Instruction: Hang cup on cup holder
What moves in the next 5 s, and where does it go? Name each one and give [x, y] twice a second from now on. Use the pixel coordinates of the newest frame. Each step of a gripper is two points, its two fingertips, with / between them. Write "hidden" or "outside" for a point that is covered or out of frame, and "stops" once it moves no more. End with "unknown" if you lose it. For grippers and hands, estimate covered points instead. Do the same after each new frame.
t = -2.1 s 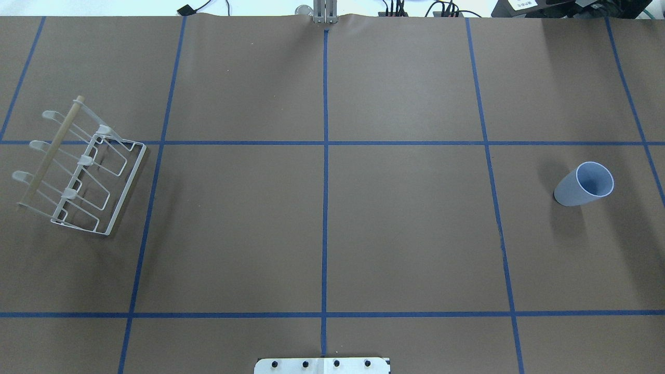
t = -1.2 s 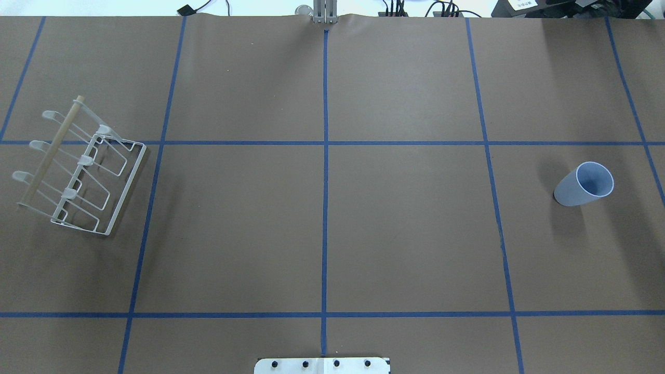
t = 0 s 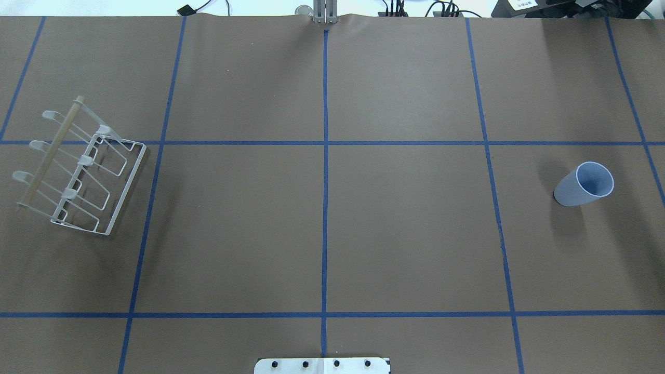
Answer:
light blue cup: [584, 184] [584, 184] [584, 184] [584, 184] [584, 184] [584, 184] [584, 184] [567, 173] [520, 159] [453, 145] [386, 132]
robot's left gripper: outside outside outside outside outside outside outside outside outside outside [50, 64]/[73, 50]
robot's right gripper: outside outside [651, 132]/outside [607, 158]/[638, 151] [595, 171]/[625, 163] [587, 180]/[617, 172] [587, 182]/[609, 176] [591, 174]/[592, 174] [536, 146]/[537, 145] [455, 125]/[456, 125] [399, 131]/[400, 132]

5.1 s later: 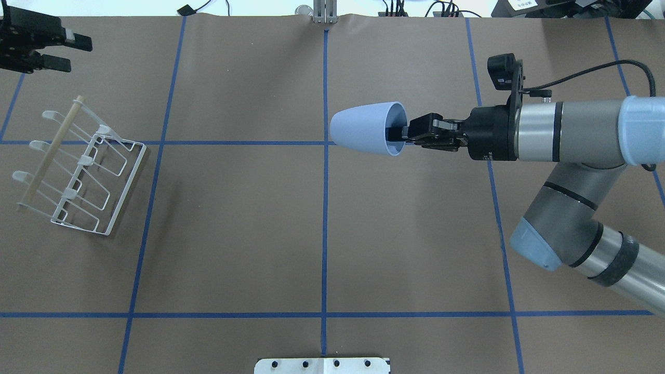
light blue cup: [369, 129] [351, 142] [339, 140] [329, 135] [326, 139] [325, 143] [326, 149] [306, 138] [264, 80] [196, 65] [120, 72]
robot's left gripper: [73, 65]/[92, 46] [149, 79]/[157, 39] [234, 111]/[234, 60] [284, 142]/[283, 91] [289, 145]/[287, 93] [296, 148]/[295, 97] [296, 150]/[293, 114] [279, 147]/[277, 113] [235, 82]/[234, 47] [168, 54]/[183, 31] [82, 53]/[107, 44]
robot's right gripper: [388, 135]/[389, 136] [369, 151]/[369, 152] [359, 150]/[359, 151] [350, 147]/[350, 148] [348, 150]/[348, 151] [345, 155]/[346, 156] [347, 147]/[350, 161] [388, 122]/[391, 147] [454, 67]/[466, 90] [509, 58]/[532, 74] [567, 75]/[600, 79]

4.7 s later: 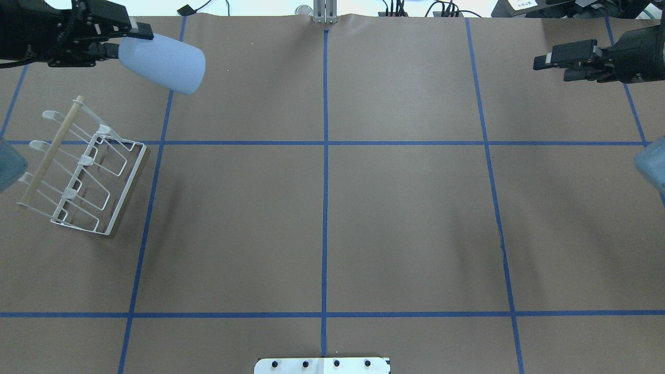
light blue cup: [163, 63] [99, 78] [97, 89] [94, 99] [93, 108] [96, 115] [99, 123] [118, 138] [123, 141] stops
robot's left gripper: [132, 51]/[151, 33] [59, 58]/[88, 54] [50, 71]/[81, 70] [60, 79]/[90, 78] [66, 85]/[96, 85] [67, 91]/[98, 91] [74, 101]/[104, 102] [63, 103]/[105, 103] [33, 91]/[78, 90] outside outside
robot's right gripper: [533, 64]/[560, 75] [592, 83]/[627, 82] [617, 114]/[656, 111] [621, 121]/[663, 119] [621, 121]/[663, 119] [622, 122]/[664, 120] [623, 121]/outside [624, 122]/outside [625, 116]/outside [639, 121]/outside outside

